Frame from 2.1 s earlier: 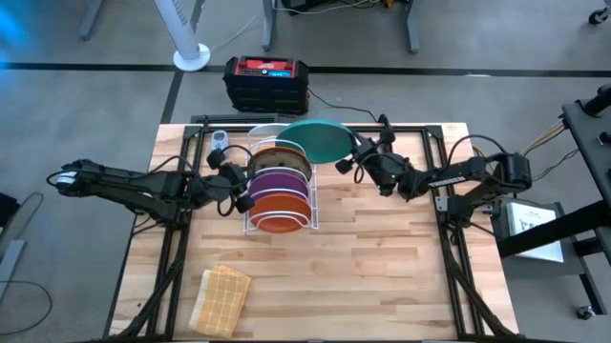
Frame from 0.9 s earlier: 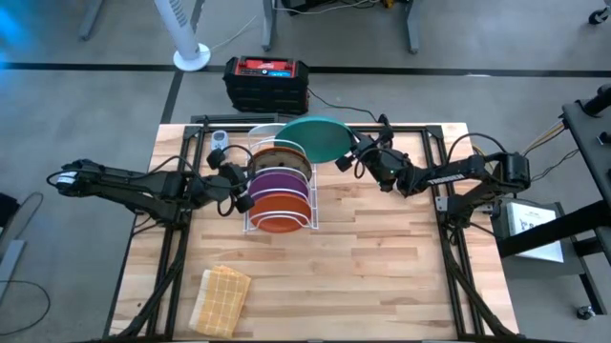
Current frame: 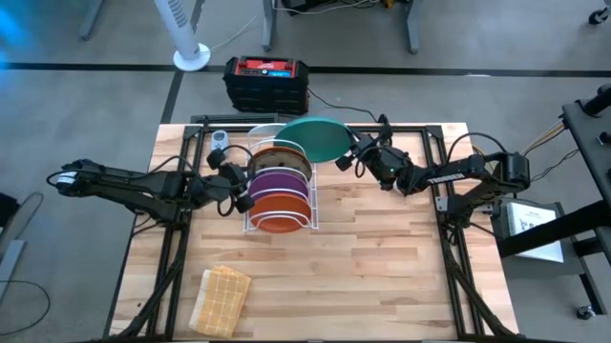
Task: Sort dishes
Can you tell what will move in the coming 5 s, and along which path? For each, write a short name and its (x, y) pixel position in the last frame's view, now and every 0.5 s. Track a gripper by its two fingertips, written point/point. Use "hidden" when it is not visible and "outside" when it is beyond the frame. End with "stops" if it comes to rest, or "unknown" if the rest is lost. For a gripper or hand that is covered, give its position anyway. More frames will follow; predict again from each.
teal plate: (313, 140) (313, 139) (313, 139) (313, 141) (312, 142) (309, 141) (307, 141) stops
robot's right gripper: (347, 127)/(347, 127) (346, 126)/(346, 126) (345, 126)/(345, 126) (345, 126)/(345, 126) (344, 129)/(344, 129) (343, 128)/(343, 128) (339, 126)/(339, 126) (336, 129)/(336, 129) (332, 126)/(332, 126) (327, 126)/(329, 124) (321, 126)/(324, 122)

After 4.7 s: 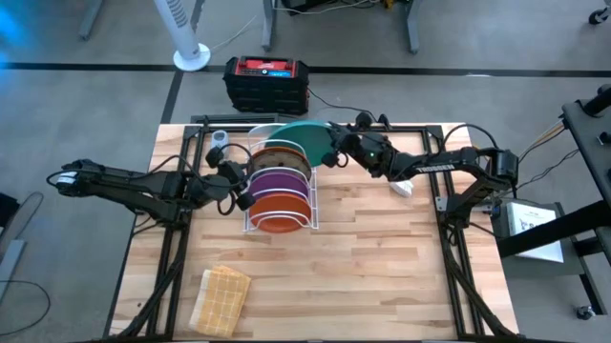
teal plate: (300, 145) (306, 144) (313, 143) (291, 136) (282, 139) (280, 142) (287, 145) (279, 147) (272, 149) stops
robot's left gripper: (251, 165)/(254, 170) (251, 165)/(254, 170) (251, 165)/(254, 170) (251, 165)/(254, 170) (251, 165)/(254, 170) (251, 165)/(254, 170) (251, 165)/(254, 170) (251, 165)/(254, 170) (251, 165)/(254, 170) (248, 161)/(251, 165) (228, 149)/(233, 152)
robot's right gripper: (326, 126)/(329, 123) (316, 126)/(320, 121) (313, 125)/(318, 117) (315, 120)/(316, 117) (311, 116)/(312, 116) (304, 123)/(304, 123) (302, 127)/(305, 122) (301, 130)/(306, 120) (300, 128)/(307, 113) (313, 136)/(319, 124) (333, 128)/(337, 123)

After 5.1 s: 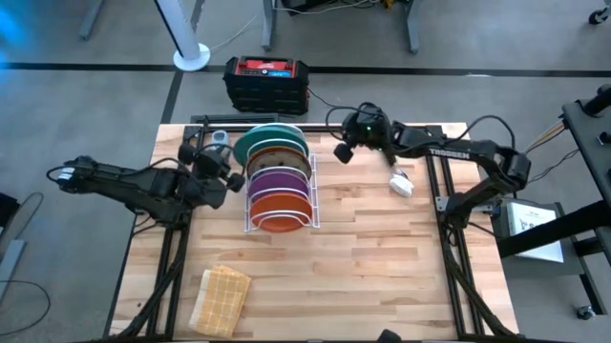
robot's left gripper: (227, 147)/(231, 150) (226, 141)/(226, 141) (228, 143)/(228, 143) (227, 139)/(227, 139) (233, 143)/(233, 143) (237, 139)/(237, 139) (240, 140)/(240, 140) (243, 138)/(243, 138) (244, 139)/(244, 139) (240, 137)/(240, 137) (236, 148)/(236, 148)
robot's right gripper: (335, 129)/(338, 125) (340, 136)/(340, 136) (338, 138)/(338, 138) (340, 142)/(340, 142) (340, 142)/(340, 142) (340, 142)/(340, 142) (340, 142)/(340, 142) (340, 142)/(340, 142) (340, 142)/(340, 142) (339, 143)/(339, 143) (329, 149)/(329, 149)

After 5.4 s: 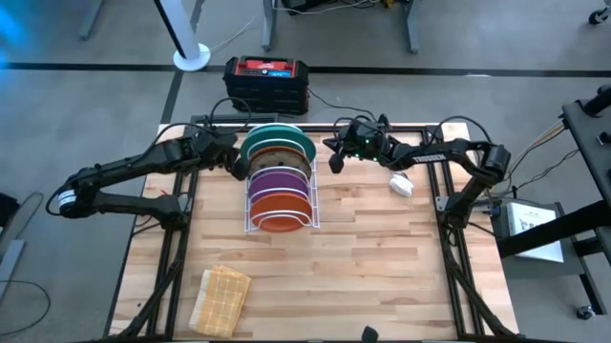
robot's left gripper: (239, 152)/(239, 152) (239, 150)/(239, 150) (239, 149)/(239, 149) (240, 148)/(240, 148) (239, 147)/(239, 147) (239, 145)/(239, 145) (245, 152)/(245, 152) (279, 178)/(279, 178) (253, 183)/(253, 183) (239, 191)/(239, 191) (238, 190)/(238, 190)
robot's right gripper: (321, 145)/(321, 145) (321, 142)/(321, 142) (319, 143)/(319, 143) (318, 142)/(318, 142) (316, 145)/(316, 145) (317, 148)/(317, 148) (339, 154)/(339, 154) (334, 172)/(334, 172) (359, 178)/(359, 178) (387, 184)/(387, 184) (404, 191)/(404, 191)

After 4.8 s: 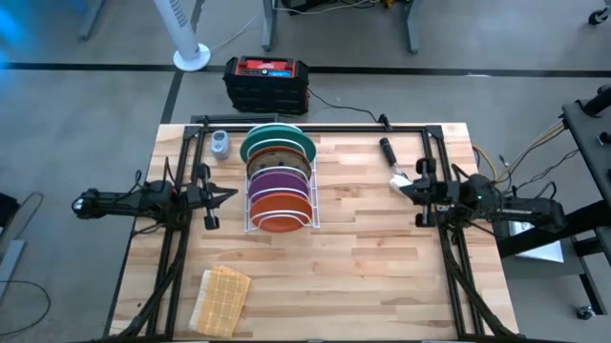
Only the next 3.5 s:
robot's left gripper: (237, 193)/(237, 193) (227, 166)/(227, 166) (183, 141)/(183, 141) stops
robot's right gripper: (393, 188)/(393, 188) (399, 196)/(399, 196) (392, 200)/(392, 200) (388, 204)/(388, 204) stops

